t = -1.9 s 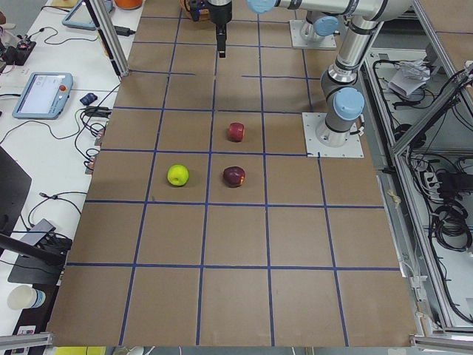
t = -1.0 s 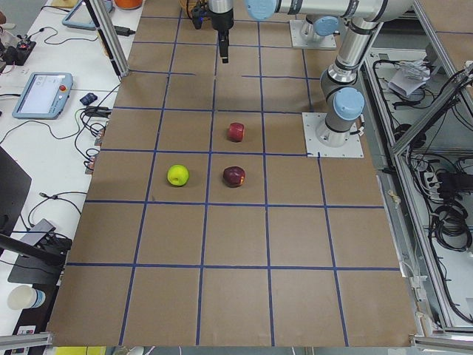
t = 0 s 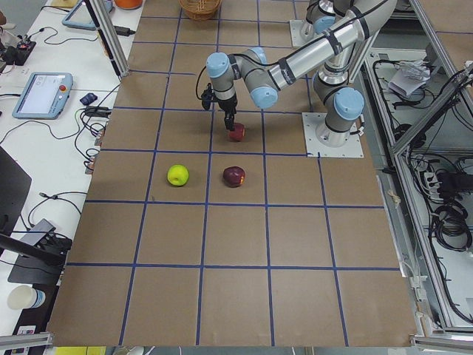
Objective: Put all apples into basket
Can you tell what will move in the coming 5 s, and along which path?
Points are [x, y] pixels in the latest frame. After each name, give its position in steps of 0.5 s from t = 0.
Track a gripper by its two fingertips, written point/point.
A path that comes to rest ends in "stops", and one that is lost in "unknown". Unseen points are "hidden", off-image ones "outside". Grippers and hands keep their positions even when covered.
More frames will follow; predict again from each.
red apple: [236, 132] [236, 132] [235, 132] [227, 104] [219, 79] [215, 68] [213, 62] hidden hidden hidden [211, 61]
robot's left gripper: [233, 131]/[234, 115] [236, 139]/[237, 123] [231, 142]/[233, 128] [226, 129]/[227, 116] [215, 88]/[215, 75] [210, 67]/[210, 55] [209, 71]/[210, 60] [202, 66]/[202, 52] [205, 94]/[205, 79] [220, 138]/[220, 121] [229, 172]/[232, 153]
robot's right gripper: outside outside outside outside outside outside outside outside [218, 9]/[221, 0] [208, 39]/[209, 31] [208, 57]/[209, 47]

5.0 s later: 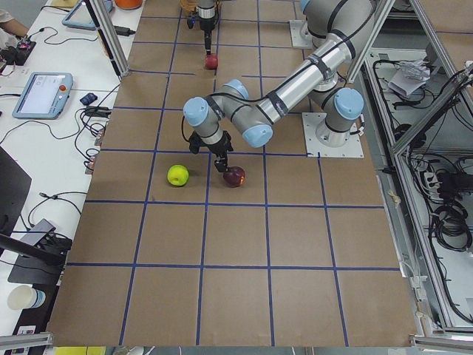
dark red apple: [234, 176] [233, 173] [232, 170] [226, 148] [215, 105] [207, 73] [205, 68] stops
robot's left gripper: [229, 172]/[232, 153] [235, 184]/[238, 165] [235, 184]/[239, 167] [227, 160]/[231, 145] [216, 111]/[218, 97] [207, 76]/[207, 63] [206, 74]/[207, 63] [206, 73]/[206, 60] [198, 78]/[199, 64] [187, 113]/[188, 98] [180, 153]/[184, 139]
robot's right gripper: [208, 57]/[209, 47] [208, 62]/[209, 53] [210, 66]/[210, 57] [209, 65]/[210, 57] [204, 30]/[206, 23] outside outside outside outside outside [193, 16]/[196, 8]

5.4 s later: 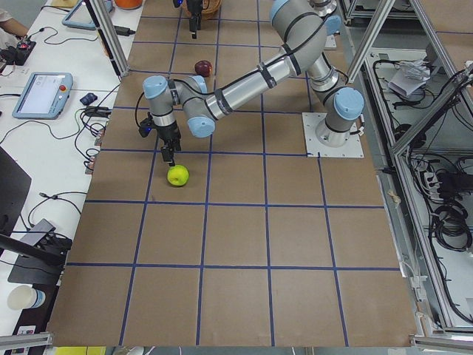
dark red apple: [203, 68] [203, 68] [203, 68] [203, 68] [201, 61] [199, 53] hidden hidden hidden hidden hidden
green apple: [177, 175] [177, 175] [177, 175] [177, 175] [178, 171] [181, 150] [189, 92] [199, 61] [208, 59] [210, 63] [210, 64]
robot's left gripper: [173, 167]/[179, 152] [174, 175]/[180, 161] [176, 179]/[181, 165] [176, 184]/[181, 169] [177, 182]/[182, 170] [178, 155]/[183, 143] [185, 99]/[189, 88] [198, 64]/[202, 53] [208, 65]/[210, 54] [211, 72]/[213, 62] [203, 66]/[204, 52]
robot's right gripper: [194, 41]/[198, 33] [198, 62]/[202, 54] [200, 69]/[205, 62] [202, 74]/[206, 67] [200, 71]/[205, 65] [197, 38]/[201, 32] outside outside outside outside [202, 0]/outside

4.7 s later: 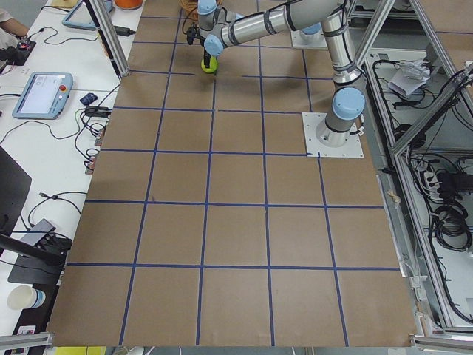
green apple: [209, 64] [211, 63] [212, 62] [211, 63] [211, 63] [211, 63] [208, 52] [205, 41] [202, 32] hidden hidden
robot's left gripper: [208, 70]/[210, 57] [200, 63]/[202, 49] [202, 55]/[207, 40] [214, 57]/[218, 42] [219, 57]/[222, 43] stops
robot's right gripper: outside [199, 6]/outside [196, 30]/[200, 22] [197, 54]/[201, 46] [203, 62]/[206, 54] [208, 66]/[211, 58] [211, 68]/[213, 59] [209, 64]/[211, 58] [200, 30]/[203, 24] outside outside

